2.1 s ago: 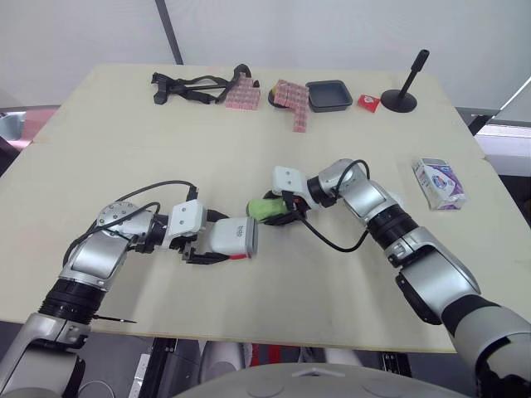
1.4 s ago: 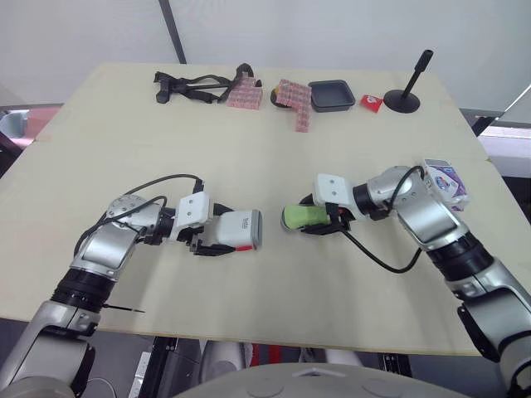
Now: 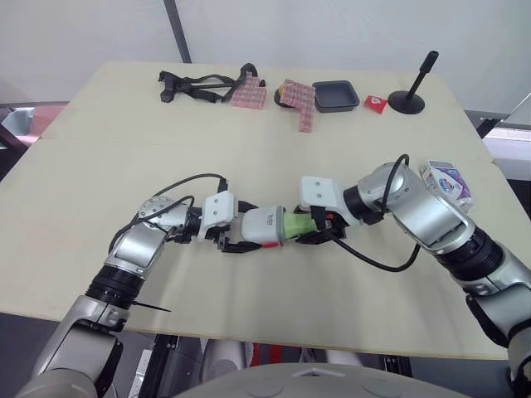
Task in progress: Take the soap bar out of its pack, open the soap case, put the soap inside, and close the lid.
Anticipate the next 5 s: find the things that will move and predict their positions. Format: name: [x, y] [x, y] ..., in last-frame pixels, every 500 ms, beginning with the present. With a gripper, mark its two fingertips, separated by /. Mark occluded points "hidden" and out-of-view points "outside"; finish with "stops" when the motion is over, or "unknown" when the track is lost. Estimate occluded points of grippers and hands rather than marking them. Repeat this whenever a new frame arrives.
right gripper: [295, 240]/[293, 213] [291, 240]/[290, 209] [288, 240]/[287, 205] [295, 234]/[294, 200] [330, 212]/[332, 197] [326, 232]/[327, 226] [340, 232]/[340, 230] [328, 233]/[328, 230] [319, 233]/[319, 230] [315, 230]/[315, 227] [314, 227]/[314, 225]

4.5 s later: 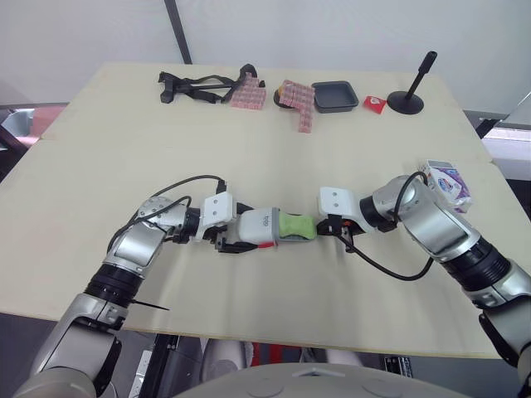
grey soap case body: [258, 228] [256, 226] [254, 226] [253, 225] [250, 225] [254, 226] [263, 228] [268, 226] [278, 212] [279, 206] [280, 202]
green soap bar in grey tray: [295, 227] [293, 226] [292, 225] [291, 225] [290, 225] [283, 226] [273, 228] [274, 225] [284, 211] [285, 205] [286, 201]
left gripper: [258, 247]/[256, 211] [256, 245]/[255, 209] [255, 244]/[254, 209] [253, 243]/[254, 208] [251, 243]/[252, 208] [253, 244]/[255, 208] [259, 247]/[261, 210] [264, 245]/[264, 208] [275, 232]/[272, 195] [279, 224]/[275, 187] [281, 221]/[276, 185]
right gripper: [315, 230]/[315, 227] [314, 227]/[314, 225] [313, 227]/[313, 224] [313, 226]/[313, 224] [312, 226]/[312, 224] [307, 226]/[307, 223] [299, 224]/[299, 222] [305, 220]/[305, 217] [319, 229]/[324, 216] [299, 211]/[301, 213] [282, 211]/[288, 214]

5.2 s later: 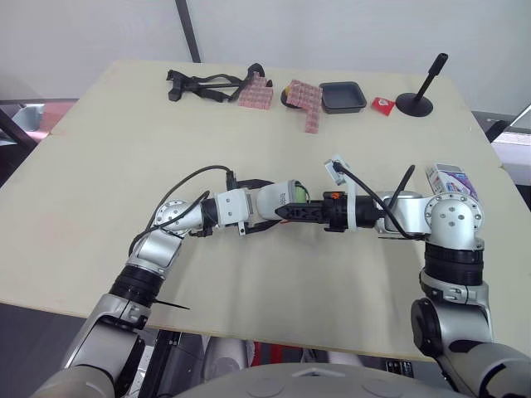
grey soap case body: [280, 201] [282, 201] [282, 203] [284, 205] [292, 206] [300, 208] [311, 214] [316, 216] stops
green soap bar in grey tray: [286, 199] [288, 199] [288, 201] [290, 203] [298, 205] [306, 206] [316, 212] stops
left gripper: [281, 220]/[276, 184] [283, 220]/[278, 183] [282, 222]/[278, 184] [281, 225]/[278, 187] [278, 228]/[275, 192] [274, 232]/[272, 196] [287, 231]/[284, 195] [305, 235]/[300, 197] [317, 235]/[311, 197] [320, 231]/[313, 199] [321, 227]/[314, 201]
right gripper: [275, 211]/[282, 215] [279, 212]/[285, 215] [280, 215]/[286, 217] [282, 218]/[288, 217] [293, 221]/[299, 210] [303, 224]/[309, 203] [318, 231]/[322, 204] [326, 231]/[324, 206] stops

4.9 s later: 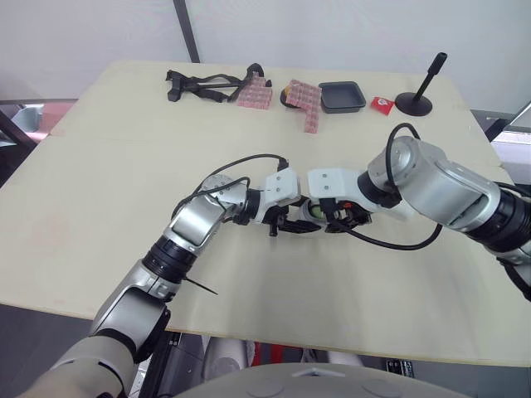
grey soap case body: [317, 216] [314, 217] [313, 224] [298, 227] [290, 222] [290, 220] [292, 223] [296, 229] stops
green soap bar in grey tray: [319, 215] [316, 216] [314, 221] [298, 224] [290, 220] [290, 218] [292, 220] [296, 226] stops
white soap case lid: [398, 208] [398, 208] [398, 208] hidden [398, 208] [395, 206] [388, 203] [393, 206] stops
left gripper: [322, 227]/[314, 201] [319, 228]/[311, 201] [315, 233]/[308, 206] [300, 237]/[292, 209] [293, 232]/[284, 205] [294, 230]/[285, 205] [295, 233]/[286, 207] [300, 239]/[290, 213] stops
right gripper: [324, 231]/[322, 206] [321, 232]/[319, 206] [320, 243]/[319, 205] [329, 246]/[331, 210] [371, 241]/[384, 210] [433, 237]/[457, 214] [451, 240]/[476, 217] [422, 217]/[435, 188] [389, 217]/[398, 192] stops

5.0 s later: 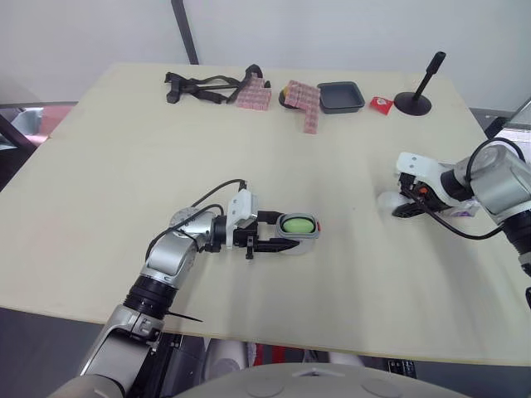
grey soap case body: [297, 232] [301, 229] [305, 225] [308, 223] [308, 223] [307, 223] [307, 223] [308, 224] [308, 225] [304, 229] [301, 227]
white soap case lid: [394, 203] [363, 204] [331, 206] [311, 207] [309, 209] [308, 210] [308, 211] [309, 212] [310, 213] [306, 217] [303, 216]
left gripper: [300, 242]/[290, 216] [305, 238]/[295, 211] [310, 233]/[300, 207] [313, 231]/[303, 205] [313, 231]/[303, 205] [312, 231]/[302, 205] [312, 231]/[302, 205] [312, 231]/[303, 205] [312, 232]/[303, 207] [308, 236]/[299, 210] [305, 235]/[296, 210]
right gripper: [392, 214]/[399, 194] [363, 216]/[366, 193] [334, 218]/[333, 192] [315, 220]/[311, 193] [313, 222]/[309, 194] [311, 222]/[307, 195] [311, 229]/[308, 197] [312, 237]/[310, 199] [330, 244]/[327, 206] [349, 244]/[350, 211] [354, 231]/[358, 218]

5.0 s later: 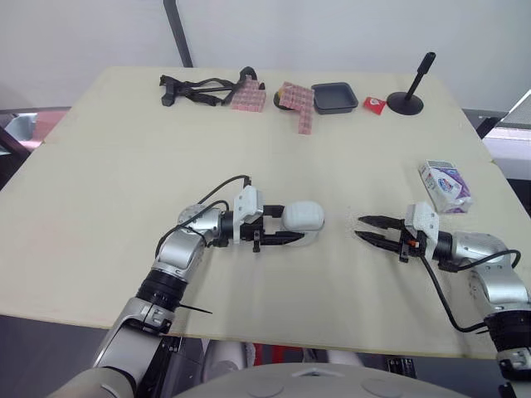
grey soap case body: [301, 227] [302, 227] [302, 227] [302, 227] [302, 227] [301, 227] [299, 228] [298, 229] [297, 230] [291, 234] [285, 239]
white soap case lid: [303, 216] [304, 215] [304, 215] [304, 215] [303, 214] [301, 214] [300, 213] [299, 213] [298, 212] [292, 214] [286, 216]
left gripper: [305, 235]/[296, 210] [306, 234]/[297, 209] [306, 234]/[297, 209] [306, 234]/[297, 209] [306, 234]/[297, 209] [305, 233]/[296, 209] [304, 233]/[294, 210] [303, 233]/[293, 211] [302, 233]/[292, 211] [295, 232]/[285, 216] [288, 231]/[279, 221]
right gripper: [354, 231]/[358, 218] [351, 197]/[352, 195] [309, 197]/[310, 194] [300, 203]/[300, 201] [299, 207]/[300, 205] [299, 206]/[300, 203] [309, 215]/[311, 201] [321, 227]/[325, 199] [334, 239]/[339, 197] [334, 245]/[339, 203] [334, 250]/[338, 208]

